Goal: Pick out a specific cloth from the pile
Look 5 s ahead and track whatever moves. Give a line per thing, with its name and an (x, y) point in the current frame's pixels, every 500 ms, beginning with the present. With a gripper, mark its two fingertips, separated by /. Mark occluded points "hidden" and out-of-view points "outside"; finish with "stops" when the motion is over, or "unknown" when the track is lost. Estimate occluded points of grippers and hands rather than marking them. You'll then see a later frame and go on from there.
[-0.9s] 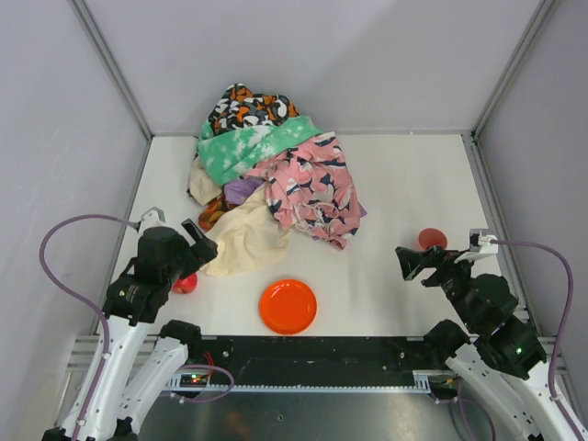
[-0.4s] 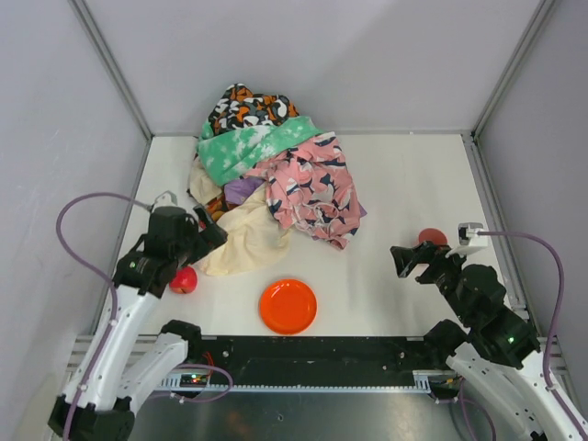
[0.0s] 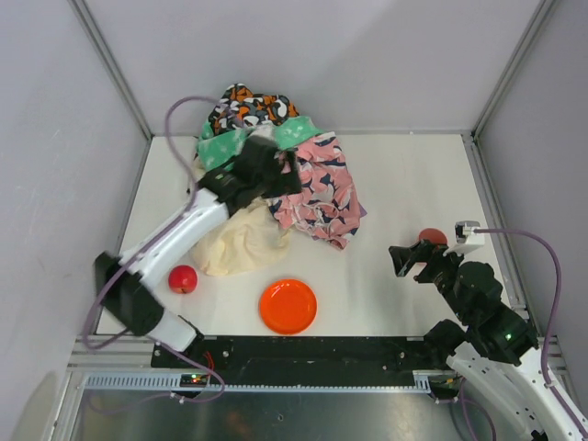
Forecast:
purple shirt: (296, 193) (296, 193) (296, 193) (302, 193) (315, 191) (318, 189) (318, 189) (318, 189) (318, 189) (318, 189) (319, 184)
pink and navy patterned cloth: (311, 188) (311, 188) (311, 190) (291, 175) (251, 179) (227, 206) (222, 213) (220, 213) (220, 213) (223, 215) (223, 217)
green tie-dye cloth: (250, 149) (250, 149) (250, 149) (257, 135) (254, 133) (248, 147) (243, 151) (242, 152) stops
black, orange and white camouflage cloth: (250, 110) (250, 110) (250, 110) (248, 110) (247, 110) (243, 117) stops
left gripper: (290, 152)/(299, 188) (318, 125)/(342, 158) (319, 141)/(324, 147) (264, 142)/(268, 148) (210, 148)/(214, 154) (203, 164)/(207, 167) (193, 146)/(196, 160) (184, 141)/(196, 167) (204, 174)/(224, 207) (215, 183)/(234, 217) (235, 174)/(249, 202)
right gripper: (390, 247)/(399, 276) (389, 247)/(396, 275) (390, 247)/(396, 275) (390, 248)/(396, 275) (387, 247)/(394, 273) (378, 243)/(385, 266) (365, 228)/(373, 250) (339, 193)/(347, 211) (299, 167)/(308, 178) (295, 169)/(301, 175) (308, 157)/(312, 162)

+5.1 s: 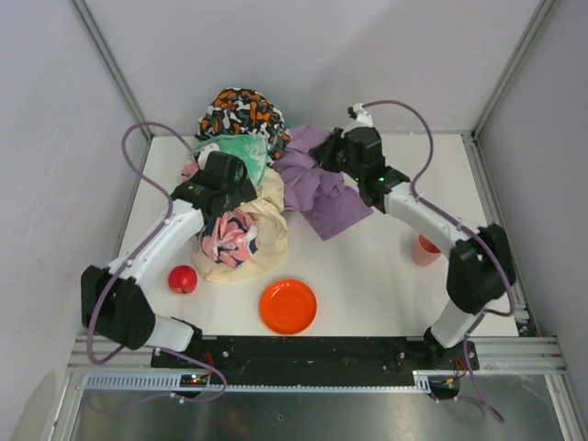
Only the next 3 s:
purple shirt: (320, 182) (355, 134) (442, 94) (439, 139) (403, 115) (404, 174) (406, 175)
green tie-dye cloth: (237, 154) (248, 157) stops
left gripper: (241, 171)/(254, 198) (252, 169)/(259, 194) (251, 169)/(258, 194) (230, 143)/(247, 179) (231, 153)/(248, 192) (232, 169)/(249, 206) (222, 185)/(245, 223)
right gripper: (311, 152)/(316, 157) (373, 70)/(377, 79) (477, 28)/(480, 36) (450, 88)/(453, 96) (424, 63)/(429, 74) (427, 147)/(430, 155) (431, 144)/(447, 154)

